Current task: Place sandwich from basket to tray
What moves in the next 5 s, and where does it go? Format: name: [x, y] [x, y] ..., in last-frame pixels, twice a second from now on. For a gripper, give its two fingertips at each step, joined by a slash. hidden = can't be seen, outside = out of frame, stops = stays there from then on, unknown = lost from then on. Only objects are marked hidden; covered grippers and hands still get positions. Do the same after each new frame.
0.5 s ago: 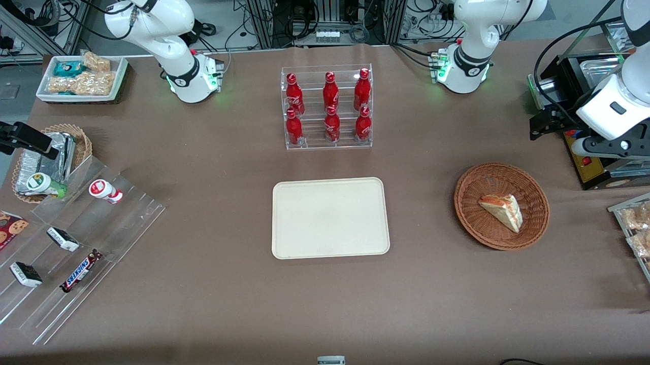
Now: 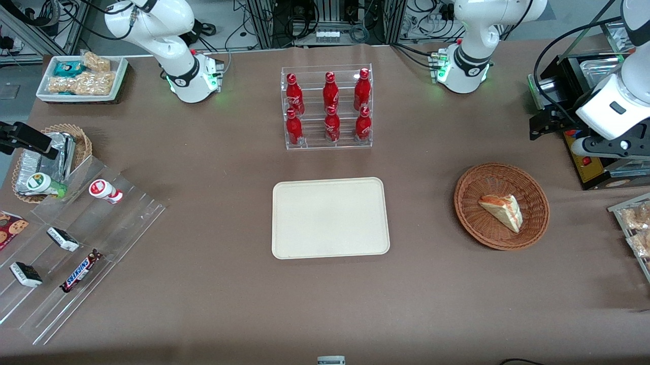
triangular sandwich: [503, 211] [503, 211] [503, 211] [503, 211] [503, 211] [503, 211] [490, 212] [460, 214] [387, 216] [339, 217] [332, 216]
gripper: [533, 136]/[576, 138] [533, 136]/[576, 138] [522, 152]/[560, 153] [514, 176]/[546, 173] [506, 199]/[528, 181] [499, 213]/[511, 191] [504, 212]/[508, 203] [463, 208]/[467, 203] [384, 201]/[388, 199] [336, 204]/[340, 202] [329, 202]/[333, 201]

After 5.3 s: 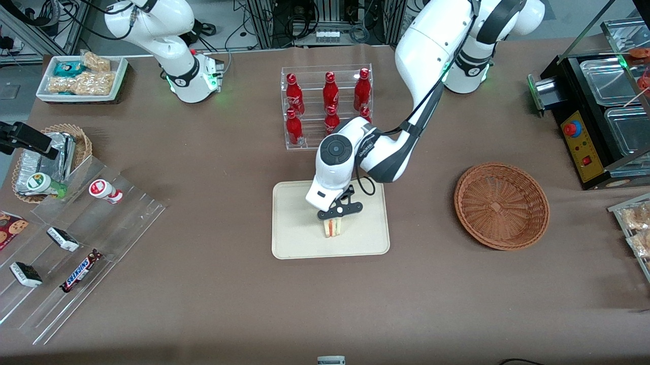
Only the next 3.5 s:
gripper: [329, 204]/[334, 203] [317, 205]/[340, 200] [365, 195]/[398, 186] [437, 203]/[470, 195] [500, 179]/[537, 175] [542, 159]/[583, 160] [546, 155]/[588, 156] [534, 152]/[576, 155]

